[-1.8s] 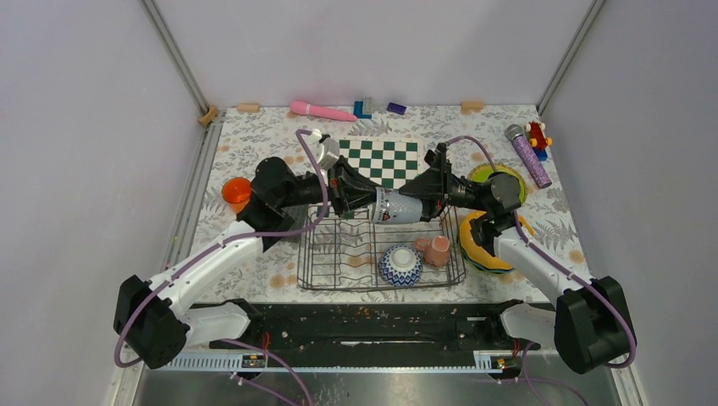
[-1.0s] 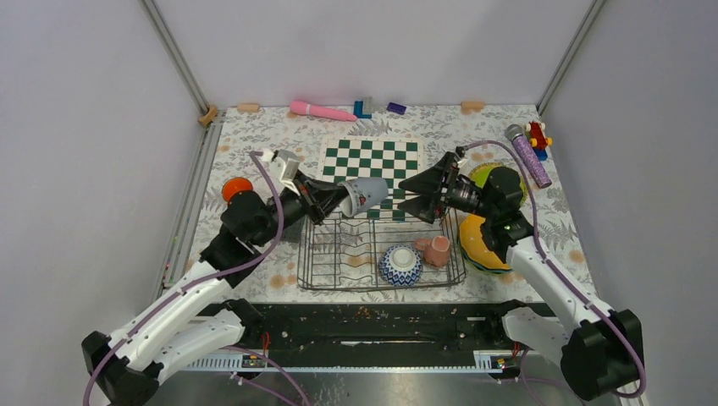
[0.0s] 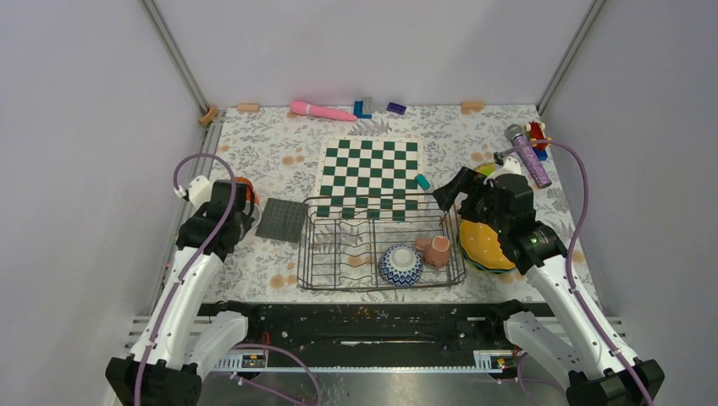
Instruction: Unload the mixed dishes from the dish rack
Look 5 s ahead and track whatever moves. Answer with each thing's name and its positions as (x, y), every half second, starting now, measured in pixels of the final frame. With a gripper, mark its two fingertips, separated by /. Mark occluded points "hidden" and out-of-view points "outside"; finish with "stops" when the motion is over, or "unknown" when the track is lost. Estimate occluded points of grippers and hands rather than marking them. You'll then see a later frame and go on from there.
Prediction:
pale blue mug: (243, 214) (239, 230) (236, 231) (234, 230) (234, 230) (234, 230) hidden hidden hidden hidden hidden
salmon pink mug: (435, 250) (435, 250) (435, 250) (435, 250) (435, 250) (435, 250) (435, 250) (435, 250) (435, 248) (435, 247) (428, 226)
robot's left gripper: (237, 225)/(238, 224) (230, 241)/(230, 241) (227, 238)/(229, 236) (217, 239)/(231, 219) (211, 212)/(231, 183) (280, 188)/(305, 177) (280, 189)/(306, 181) (280, 189)/(306, 181) (281, 191)/(307, 182) (281, 191)/(307, 182) (289, 191)/(313, 183)
robot's right gripper: (435, 192)/(462, 201) (440, 195)/(470, 204) (441, 199)/(471, 207) (440, 200)/(470, 208) (434, 212)/(464, 214) (423, 236)/(451, 231) (424, 244)/(450, 238) (426, 247)/(449, 241) (423, 244)/(448, 239) (425, 244)/(446, 240) (423, 226)/(446, 220)

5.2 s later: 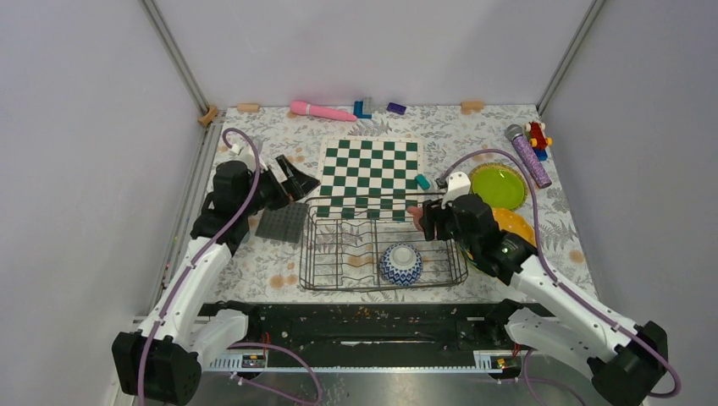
salmon pink mug: (425, 218) (407, 201) (389, 185) (389, 184) (389, 182) (368, 179) (340, 174) (312, 170) (293, 171) (276, 174) hidden
robot's left gripper: (297, 190)/(319, 181) (345, 180)/(355, 170) (369, 183)/(373, 176) (375, 193)/(379, 189) (382, 195)/(382, 194) (384, 193)/(384, 192) (375, 193)/(376, 193) (325, 184)/(327, 184) (266, 197)/(270, 196) (275, 181)/(278, 180) (277, 183)/(280, 182)
robot's right gripper: (421, 219)/(443, 212) (393, 197)/(411, 177) (383, 196)/(401, 173) (382, 196)/(399, 173) (382, 194)/(399, 171) (381, 202)/(404, 167) (386, 210)/(408, 174) (404, 196)/(436, 169) (410, 191)/(444, 169) stops

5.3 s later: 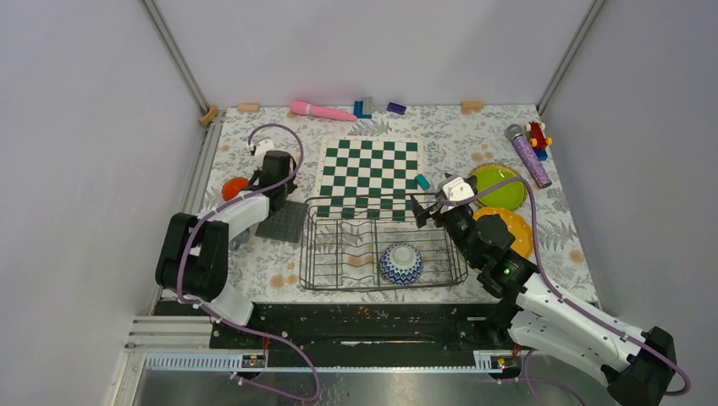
robot's left gripper: (281, 183)/(284, 182) (283, 183)/(285, 182) (278, 186)/(289, 181) (271, 189)/(293, 178) (263, 183)/(291, 167) (261, 182)/(289, 166) (264, 187)/(293, 174) stops
robot's right gripper: (411, 193)/(444, 174) (410, 194)/(444, 174) (411, 195)/(445, 175) (409, 203)/(441, 184) (406, 218)/(436, 202) (396, 240)/(424, 225) (389, 254)/(414, 242) (392, 257)/(416, 246) (396, 255)/(413, 247) (397, 259)/(418, 250) (400, 259)/(417, 252)

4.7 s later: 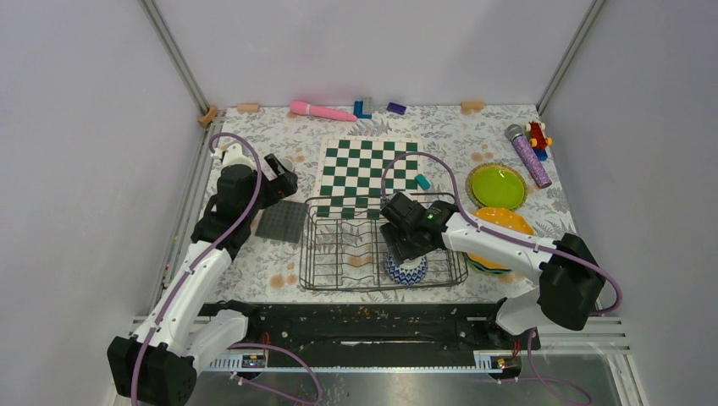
blue patterned bowl with red interior: (406, 265) (405, 264) (407, 254) (407, 239) (404, 220) (400, 202) (398, 199) (392, 203) (331, 203) (281, 225) (269, 252)
robot's left gripper: (266, 188)/(295, 175) (267, 188)/(295, 175) (272, 188)/(300, 177) (293, 185)/(318, 180) (351, 196)/(362, 201) (380, 205)/(381, 211) (392, 207)/(392, 209) (394, 210)/(394, 210) (354, 191)/(354, 191) (287, 217)/(288, 217) (282, 247)/(283, 247)
robot's right gripper: (398, 260)/(419, 251) (400, 258)/(417, 251) (402, 247)/(420, 241) (410, 240)/(428, 236) (412, 222)/(427, 219) (411, 208)/(422, 205) (408, 205)/(418, 202) (407, 204)/(425, 198) (424, 203)/(448, 201) (433, 207)/(462, 207) (437, 209)/(469, 209)

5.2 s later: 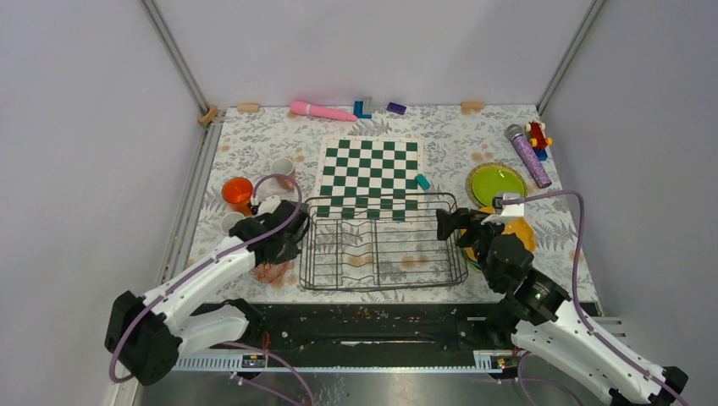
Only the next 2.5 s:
robot's left gripper: (288, 254)/(288, 254) (288, 258)/(288, 257) (288, 258)/(292, 256) (279, 260)/(297, 253) (254, 230)/(285, 212) (231, 205)/(260, 189)
robot's right gripper: (438, 209)/(470, 210) (440, 211)/(473, 212) (442, 212)/(475, 213) (445, 212)/(479, 214) (450, 212)/(485, 215) (467, 205)/(504, 210)

